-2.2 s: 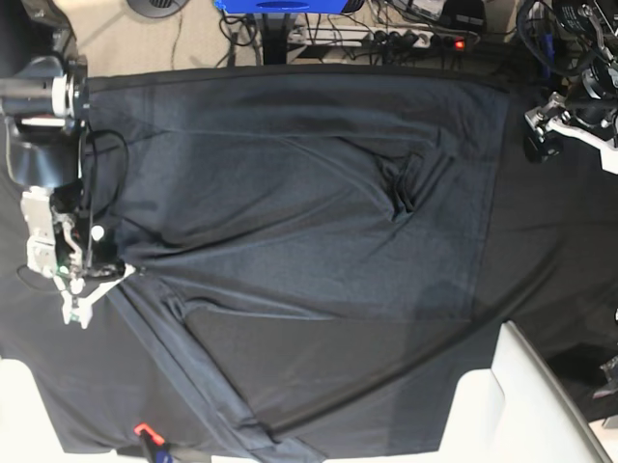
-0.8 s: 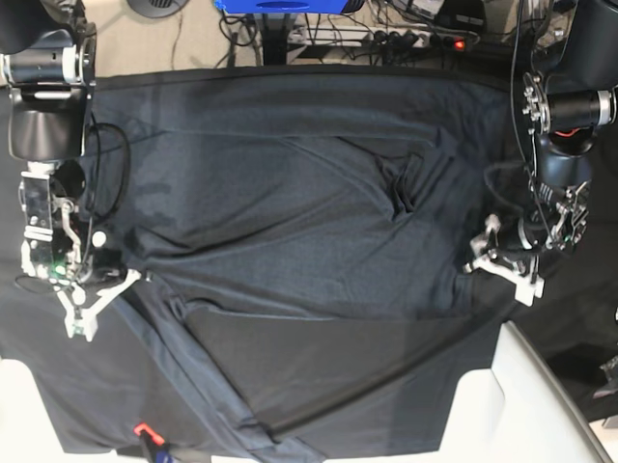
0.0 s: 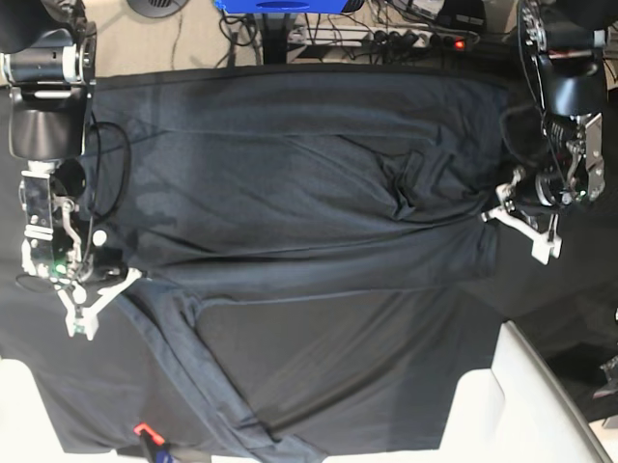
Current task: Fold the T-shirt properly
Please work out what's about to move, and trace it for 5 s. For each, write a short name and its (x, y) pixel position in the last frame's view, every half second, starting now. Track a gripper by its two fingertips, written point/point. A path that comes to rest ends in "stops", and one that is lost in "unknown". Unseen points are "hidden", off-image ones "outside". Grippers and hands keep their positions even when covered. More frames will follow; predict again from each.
robot's left gripper: (492, 216)/(492, 216) (527, 202)/(503, 214) (550, 237)/(527, 255) (520, 247)/(494, 261) (507, 259)/(481, 273) (487, 266)/(474, 273) (474, 282)/(473, 283) (483, 309)/(481, 309) (500, 309)/(499, 309) (501, 311)/(500, 311) (491, 276)/(490, 276)
robot's right gripper: (114, 285)/(112, 285) (116, 285)/(114, 285) (116, 286)/(115, 285) (117, 285)/(115, 285) (114, 285)/(113, 285) (114, 286)/(112, 285) (111, 293)/(110, 293) (92, 305)/(91, 304) (105, 306)/(104, 306) (113, 310)/(112, 310) (113, 312)/(111, 312)

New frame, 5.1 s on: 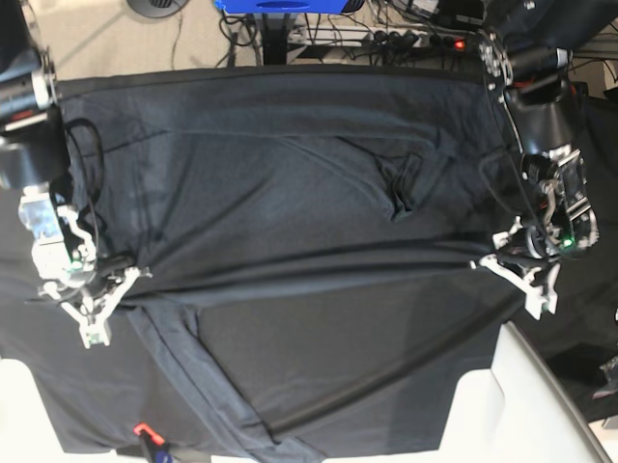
dark navy long-sleeved T-shirt: (268, 197) (265, 189) (263, 180) (261, 174) stops
robot's left gripper: (497, 272)/(496, 272) (488, 244)/(487, 244) (492, 202)/(491, 202) (502, 188)/(500, 188) (500, 181)/(499, 181) (495, 176)/(494, 176) (480, 183)/(479, 183) (485, 184)/(481, 183) (519, 208)/(486, 208) (481, 211)/(480, 211) (479, 191)/(479, 191)
robot's right gripper: (113, 310)/(112, 310) (100, 280)/(99, 280) (106, 244)/(105, 244) (99, 221)/(97, 221) (86, 202)/(85, 202) (92, 194)/(90, 194) (98, 189)/(97, 189) (101, 192)/(77, 190) (48, 220)/(24, 212) (67, 233)/(67, 233) (51, 214)/(51, 214)

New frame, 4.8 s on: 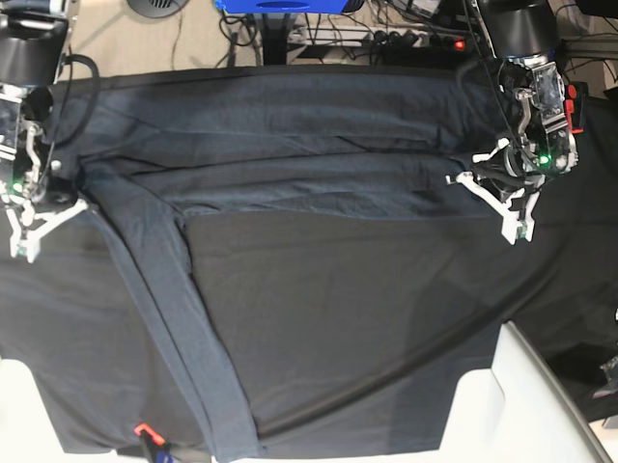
robot's left gripper: (476, 199)/(476, 199) (480, 192)/(480, 192) (489, 195)/(489, 195) (505, 192)/(504, 192) (529, 150)/(529, 150) (531, 148)/(531, 148) (532, 148)/(531, 148) (531, 149)/(530, 149) (528, 142)/(528, 142) stops
robot's right gripper: (57, 216)/(57, 216) (50, 217)/(50, 217) (35, 234)/(32, 233) (128, 294)/(99, 293) (151, 287)/(123, 286) (135, 292)/(135, 292) (149, 282)/(123, 280) (142, 290)/(139, 290) (141, 222)/(139, 222) (160, 147)/(157, 147) (178, 163)/(146, 164)

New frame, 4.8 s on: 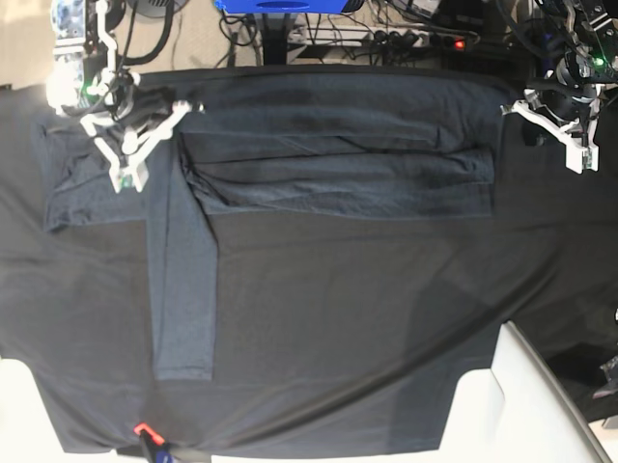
dark navy long-sleeved T-shirt: (260, 163) (260, 163) (260, 163) (260, 163) (265, 156) (269, 149) stops
robot's left gripper: (532, 143)/(531, 144) (527, 123)/(527, 123) (523, 65)/(523, 65) (516, 56)/(516, 56) (512, 61)/(512, 61) (527, 76)/(527, 76) (528, 76)/(528, 76) (528, 76)/(528, 76) (524, 72)/(524, 72) (530, 86)/(530, 86) (556, 141)/(518, 149)
robot's right gripper: (173, 136)/(153, 137) (152, 269)/(123, 264) (162, 291)/(137, 283) (165, 284)/(164, 284) (217, 234)/(216, 234) (334, 149)/(333, 150) (345, 158)/(344, 159) (391, 129)/(390, 130) (403, 121)/(378, 151) (343, 178)/(323, 191) (185, 158)/(184, 158)

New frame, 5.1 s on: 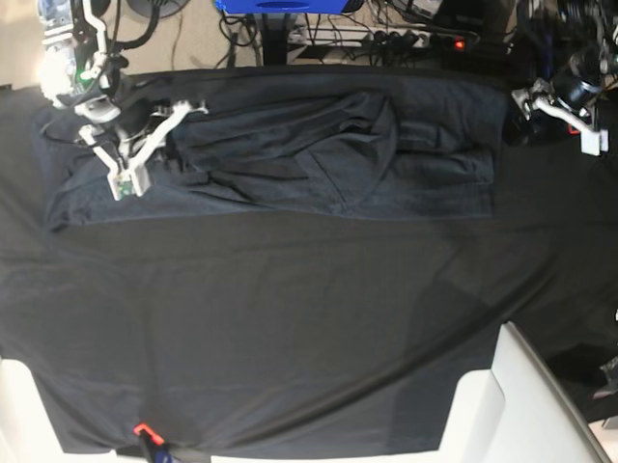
dark navy long-sleeved T-shirt: (269, 149) (269, 149) (267, 149) (295, 147) (312, 147) (284, 148) (272, 149) stops
robot's left gripper: (548, 134)/(512, 145) (506, 166)/(469, 175) (458, 160)/(455, 160) (547, 169)/(545, 169) (490, 176)/(487, 175) (367, 175)/(364, 174) (321, 172)/(318, 172) (320, 169)/(291, 163) (284, 164)/(248, 150) (253, 168)/(218, 149) (328, 204)/(328, 204)
robot's right gripper: (172, 161)/(171, 161) (168, 149)/(167, 149) (168, 148)/(167, 148) (167, 132)/(167, 133) (168, 133)/(168, 133) (167, 133)/(167, 133) (167, 133)/(167, 133) (168, 134)/(167, 134) (167, 136)/(167, 136) (168, 135)/(167, 135) (166, 124)/(166, 124)

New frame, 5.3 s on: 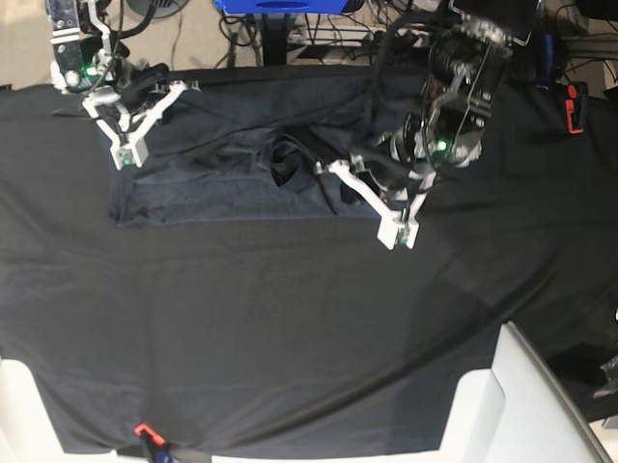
robot's left gripper: (350, 202)/(350, 202) (358, 188)/(357, 188) (333, 178)/(333, 178) (323, 169)/(322, 169) (299, 157)/(299, 157) (319, 171)/(319, 171) (344, 168)/(344, 168) (330, 155)/(330, 155) (298, 125)/(298, 125) (271, 124)/(270, 124) (317, 156)/(317, 156)
robot's right gripper: (166, 125)/(166, 125) (167, 134)/(166, 134) (167, 136)/(166, 136) (167, 140)/(166, 140) stops

